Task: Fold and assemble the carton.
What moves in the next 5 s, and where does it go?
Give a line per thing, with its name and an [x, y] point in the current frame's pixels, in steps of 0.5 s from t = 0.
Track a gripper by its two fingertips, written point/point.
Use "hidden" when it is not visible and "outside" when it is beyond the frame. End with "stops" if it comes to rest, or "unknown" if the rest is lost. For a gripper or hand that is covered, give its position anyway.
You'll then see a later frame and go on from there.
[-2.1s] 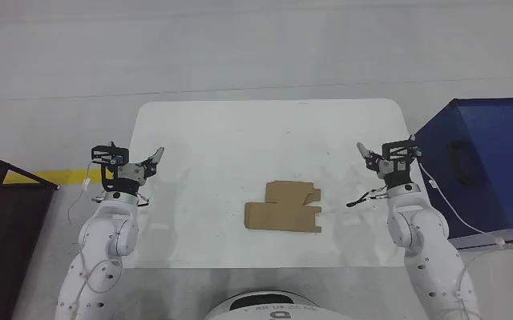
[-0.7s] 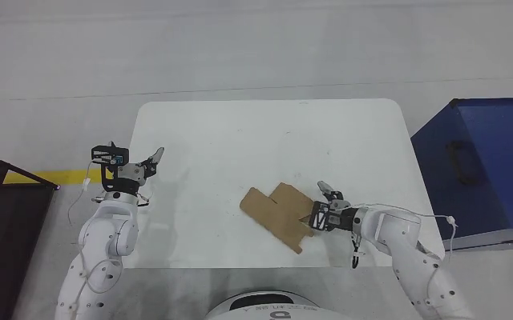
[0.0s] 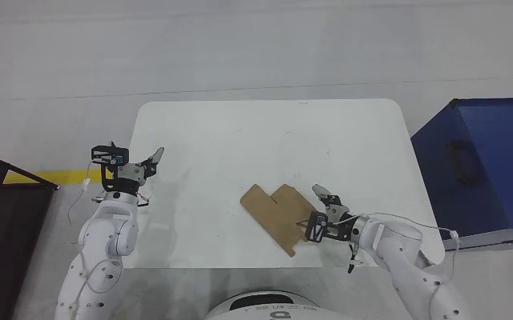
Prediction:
brown cardboard carton: [282, 218] [282, 218] [280, 213] [277, 208] [309, 143] [329, 127] [310, 116] [291, 105] [290, 94] [354, 97] [357, 103]
robot's right gripper: [303, 227]/[315, 185] [308, 227]/[313, 200] [301, 227]/[303, 205] [291, 212]/[292, 207] [326, 154]/[326, 154] [344, 141]/[344, 141] [368, 127]/[368, 127] [324, 135]/[324, 135] [301, 111]/[302, 111] [354, 127]/[354, 126] [325, 133]/[326, 133]

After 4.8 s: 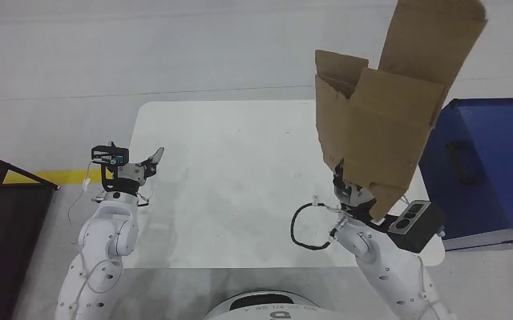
brown cardboard carton: [387, 110] [311, 92] [325, 122] [268, 120] [256, 136] [260, 137] [282, 136] [280, 138] [262, 153] [248, 163] [242, 168]
robot's left gripper: [113, 143]/[166, 150] [113, 143]/[166, 150] [113, 143]/[166, 150] [113, 143]/[166, 150] [113, 143]/[166, 150] [118, 145]/[169, 152] [186, 164]/[181, 156] [198, 168]/[181, 148] [217, 171]/[206, 155] [227, 166]/[225, 160] [232, 172]/[231, 167]
robot's right gripper: [353, 137]/[353, 137] [341, 122]/[341, 122] [354, 143]/[354, 143] [297, 133]/[298, 133] [277, 152]/[277, 152] [275, 158]/[276, 157] [288, 154]/[288, 154] [277, 163]/[277, 163] [266, 170]/[266, 170] [253, 178]/[253, 178] [246, 185]/[246, 185]

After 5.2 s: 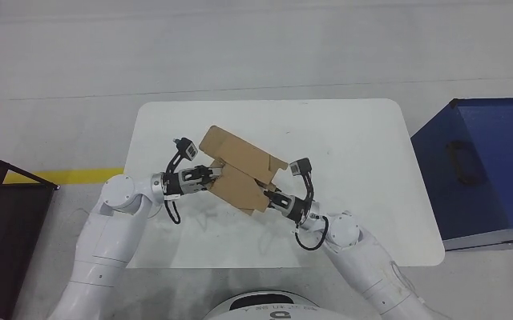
brown cardboard carton: [241, 170] [238, 165] [234, 160] [231, 159] [230, 162] [230, 163] [235, 159] [241, 150] [230, 142] [223, 151] [219, 164]
robot's left gripper: [232, 171]/[232, 171] [224, 162]/[224, 161] [220, 154]/[220, 154] [222, 162]/[222, 162] [223, 165]/[223, 165] [224, 166]/[224, 166] [225, 167]/[225, 167] [220, 163]/[219, 162] [217, 179]/[218, 181] [214, 163]/[221, 160] [212, 168]/[219, 165]
robot's right gripper: [246, 184]/[245, 185] [271, 173]/[263, 169] [293, 163]/[286, 154] [267, 165]/[272, 156] [265, 162]/[264, 158] [268, 154]/[261, 156] [253, 168]/[249, 170] [255, 159]/[255, 159] [251, 144]/[251, 145] [230, 166]/[230, 166] [237, 164]/[237, 164]

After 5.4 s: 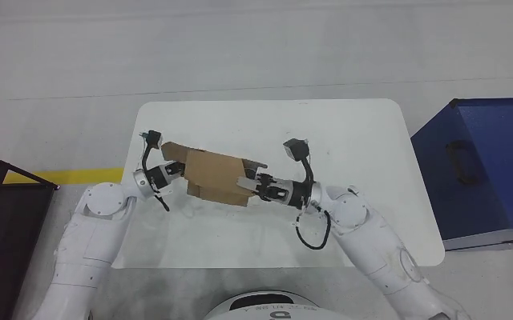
brown cardboard carton: [215, 174] [224, 185] [233, 196] [240, 190] [244, 187] [249, 160] [246, 159] [239, 169] [246, 168] [250, 166] [245, 149]
robot's left gripper: [200, 161]/[204, 153] [169, 144]/[171, 130] [169, 144]/[170, 129] [181, 161]/[187, 144] [175, 157]/[181, 141] [185, 147]/[192, 132] [186, 145]/[194, 131] [215, 150]/[235, 153] [225, 150]/[237, 151] [196, 153]/[207, 146] [194, 148]/[205, 165]
robot's right gripper: [235, 179]/[235, 179] [247, 208]/[247, 208] [245, 204]/[245, 204] [247, 198]/[247, 197] [249, 195]/[248, 195] [253, 173]/[253, 173] [253, 172]/[253, 171] [245, 182]/[245, 182] [245, 182]/[245, 182] [254, 178]/[254, 178] [246, 149]/[246, 148]

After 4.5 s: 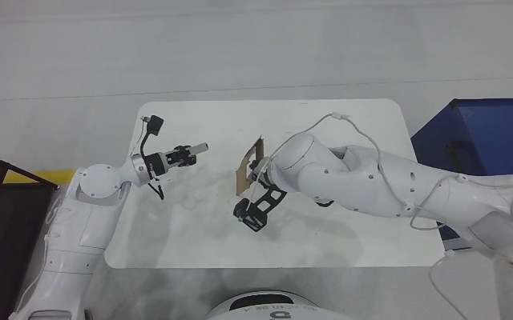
brown cardboard carton: [250, 166] [245, 149] [241, 144] [242, 148] [227, 135] [224, 140] [225, 150] [232, 165] [242, 182] [239, 180] [236, 178]
robot's left gripper: [196, 153]/[207, 146] [194, 148]/[205, 165] [199, 137]/[228, 176] [234, 137]/[248, 159] [231, 140]/[232, 141] [221, 142]/[222, 143] [225, 155]/[225, 155] [238, 171]/[239, 171] [243, 183]/[243, 184] [240, 181]/[240, 182] [236, 178]/[236, 179]
robot's right gripper: [254, 178]/[254, 178] [246, 149]/[246, 148] [250, 150]/[250, 150] [242, 157]/[242, 156] [237, 160]/[236, 155] [255, 181]/[255, 121] [271, 159]/[288, 114] [283, 154]/[294, 116] [274, 169]/[274, 142] [264, 175]/[263, 158] [261, 167]/[261, 166]

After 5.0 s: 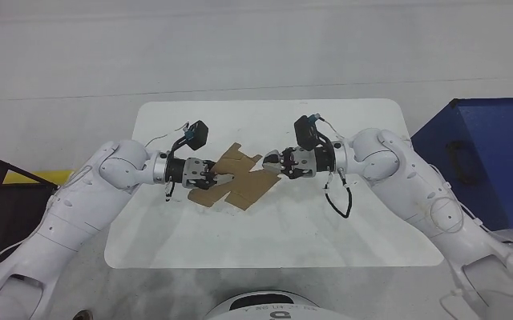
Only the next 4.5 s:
brown cardboard carton: [236, 178] [231, 176] [236, 178] [236, 171] [233, 178] [235, 179] [238, 180] [240, 168] [244, 158] [244, 162]
robot's left gripper: [236, 178]/[236, 179] [234, 176]/[234, 177] [231, 174]/[231, 178] [204, 150]/[212, 182] [232, 164]/[238, 203] [227, 162]/[234, 198] [239, 170]/[240, 209] [217, 164]/[225, 199] [211, 135]/[232, 179] [222, 136]/[238, 177]
robot's right gripper: [261, 167]/[261, 166] [263, 179]/[263, 162] [265, 169]/[265, 169] [258, 165]/[258, 164] [247, 165]/[247, 165] [250, 168]/[250, 168] [245, 169]/[246, 168] [253, 154]/[254, 154] [263, 145]/[263, 144] [262, 149]/[263, 149]

